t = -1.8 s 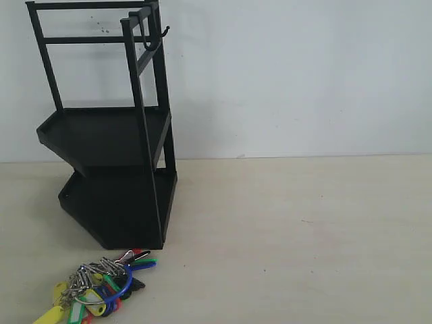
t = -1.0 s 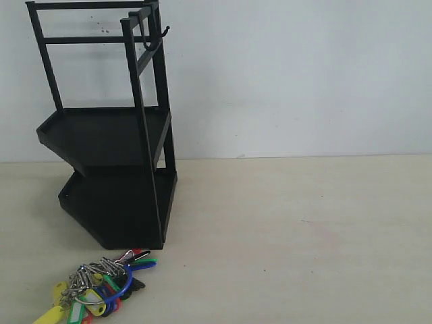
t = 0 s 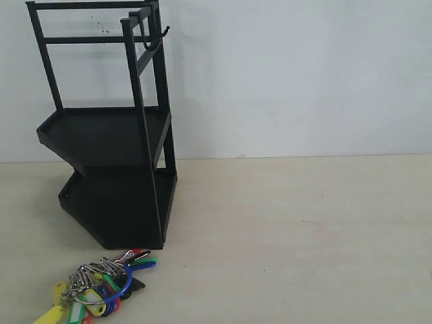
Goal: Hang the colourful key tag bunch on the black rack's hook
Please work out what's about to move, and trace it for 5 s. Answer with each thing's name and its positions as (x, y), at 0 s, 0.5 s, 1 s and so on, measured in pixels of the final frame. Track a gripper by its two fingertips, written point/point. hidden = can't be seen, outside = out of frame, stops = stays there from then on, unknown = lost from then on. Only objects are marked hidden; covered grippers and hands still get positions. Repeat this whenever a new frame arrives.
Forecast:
colourful key tag bunch: (98, 288) (98, 288) (98, 288) (98, 288) (98, 288) (98, 288) (95, 289) (92, 290) (90, 291) (82, 288) (96, 272)
robot's right gripper: outside (243, 285)/(244, 285) (121, 298)/(149, 296) (108, 292)/(134, 298) (110, 290)/(134, 300) (98, 286)/(122, 297) (106, 282)/(130, 293) (103, 280)/(126, 291) (111, 284)/(114, 285) (89, 254)/(92, 255) (90, 233)/(94, 233)

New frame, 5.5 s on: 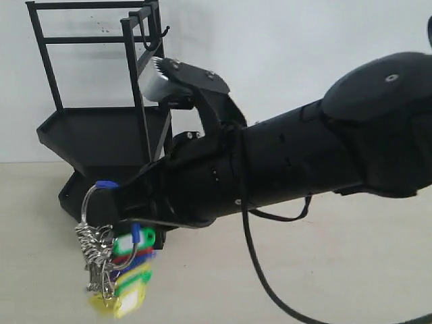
colourful key tag bunch: (115, 252) (127, 263) (132, 243) (154, 199) (172, 139) (179, 97) (170, 88) (162, 90) (160, 92) (158, 94) (167, 99)
robot's right gripper: (119, 204)/(123, 203) (133, 208)/(137, 207) (144, 191)/(148, 190) (175, 137)/(178, 137) (212, 75)/(215, 75) (185, 48)/(188, 47) (173, 49)/(176, 48) (167, 53)/(171, 53) (163, 51)/(166, 51) (161, 58)/(165, 58) (156, 58)/(167, 57)

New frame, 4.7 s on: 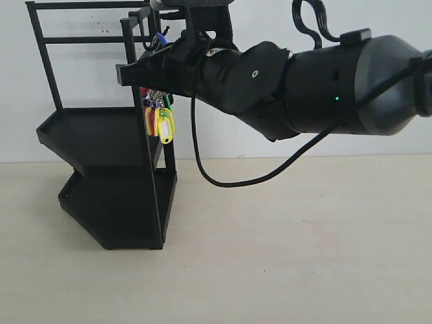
colourful key tag bunch: (158, 95) (173, 103) (169, 101) (168, 104) (164, 105) (160, 106) (159, 109) stops
robot's right gripper: (161, 59)/(164, 59) (147, 58)/(164, 55) (141, 58)/(158, 54) (147, 58)/(150, 58) (133, 61)/(163, 53) (129, 33)/(167, 26) (175, 106)/(194, 103) (211, 235)/(211, 235) (267, 263)/(268, 263) outside outside

